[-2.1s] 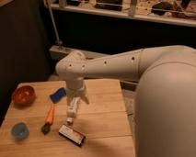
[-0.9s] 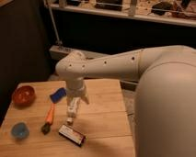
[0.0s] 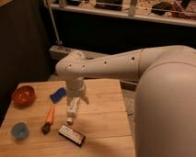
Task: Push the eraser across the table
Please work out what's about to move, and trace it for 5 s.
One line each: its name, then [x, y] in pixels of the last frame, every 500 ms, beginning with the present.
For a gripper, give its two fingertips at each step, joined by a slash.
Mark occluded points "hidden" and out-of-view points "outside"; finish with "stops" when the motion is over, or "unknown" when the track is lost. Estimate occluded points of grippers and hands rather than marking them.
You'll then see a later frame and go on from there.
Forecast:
black eraser with white label: [72, 135] [72, 135] [72, 135] [72, 135] [72, 135] [72, 135] [72, 135] [72, 135] [72, 136] [70, 139] [64, 145]
robot's right gripper: [68, 103]/[87, 101] [67, 103]/[86, 101] [67, 107]/[87, 103] [72, 113]/[91, 107] [82, 120]/[89, 117] [80, 121]/[81, 120] [78, 124]/[80, 123] [76, 126]/[77, 126] [75, 126]/[76, 125] [73, 129]/[74, 128] [64, 144]/[64, 142]

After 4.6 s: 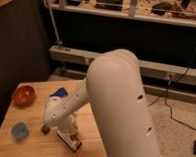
black eraser with white label: [69, 140] [63, 146] [58, 152] [58, 152] [58, 152] [58, 152] [56, 152] [51, 154] [46, 155] stops
robot's right gripper: [72, 131]/[73, 130] [59, 146]/[60, 145] [46, 152]/[47, 150] [55, 139]/[56, 138] [61, 138]/[61, 136] [61, 145]/[62, 144] [57, 147]/[58, 145] [51, 150]/[52, 149] [48, 154]/[49, 153] [48, 153]/[49, 151] [53, 146]/[54, 144]

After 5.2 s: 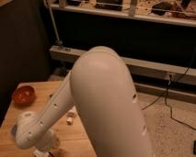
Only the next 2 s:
robot's right gripper: [53, 148]/[54, 146] [49, 155]/[50, 154] outside outside outside

